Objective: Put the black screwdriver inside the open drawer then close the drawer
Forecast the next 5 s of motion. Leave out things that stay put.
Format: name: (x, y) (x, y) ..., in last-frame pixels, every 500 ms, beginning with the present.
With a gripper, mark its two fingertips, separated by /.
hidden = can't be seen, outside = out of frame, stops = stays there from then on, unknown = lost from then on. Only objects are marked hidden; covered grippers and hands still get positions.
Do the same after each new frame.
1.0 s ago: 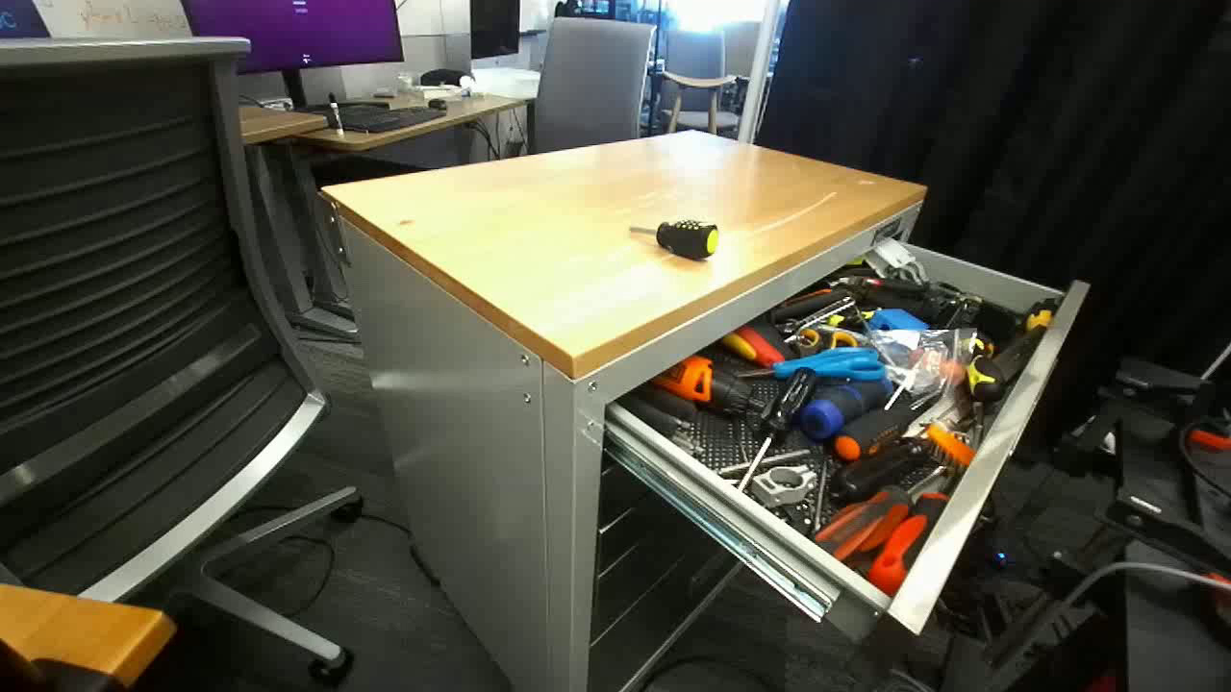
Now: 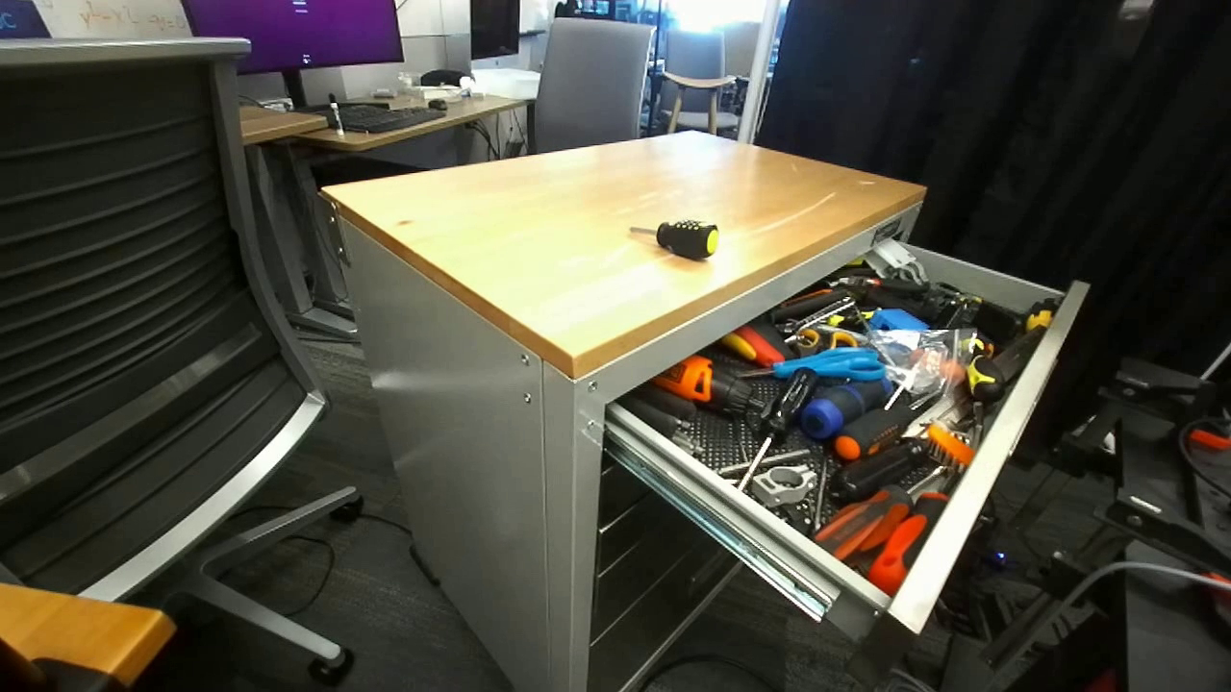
black and yellow stubby screwdriver: (679, 238) (679, 238) (679, 238) (679, 238) (680, 238) (695, 232) (819, 229) (863, 288) (829, 334) stops
gripper: (1115, 62)/(1114, 58) (949, 118)/(943, 134) (808, 164)/(787, 178) (739, 214)/(714, 233) (693, 234)/(673, 253) (697, 238)/(687, 249) (827, 229)/(819, 241) (897, 241)/(887, 262) (1022, 252)/(1005, 284) (1135, 313)/(1132, 334) (1082, 340)/(1082, 341)

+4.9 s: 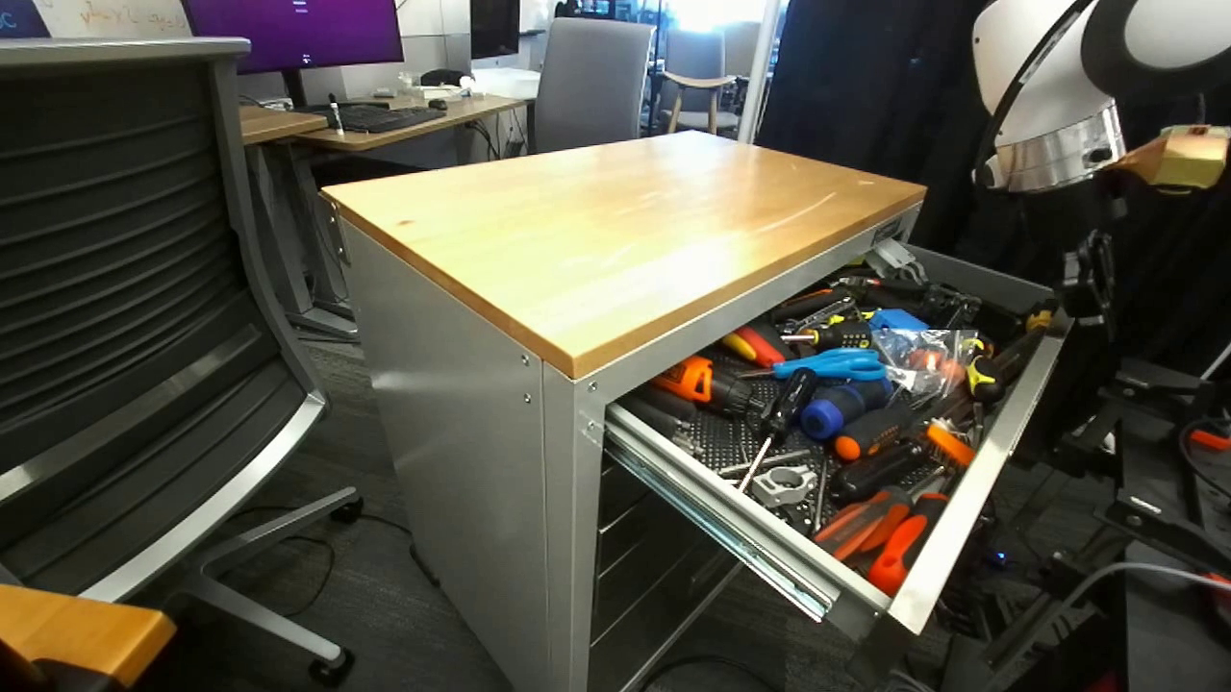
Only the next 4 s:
black and yellow stubby screwdriver: (829, 334) (807, 322) hidden hidden hidden hidden hidden hidden hidden
metal tool drawer: (858, 417) (833, 406) (796, 390) (778, 378) (762, 367) (755, 361) (749, 355) stops
gripper: (1102, 336)/(1100, 343) (1053, 335)/(1053, 335) (981, 317)/(981, 318) (933, 301)/(933, 301) (899, 302)/(899, 303) (860, 288)/(860, 289) (849, 276)/(848, 279) (911, 251)/(904, 281) (978, 108)/(975, 145)

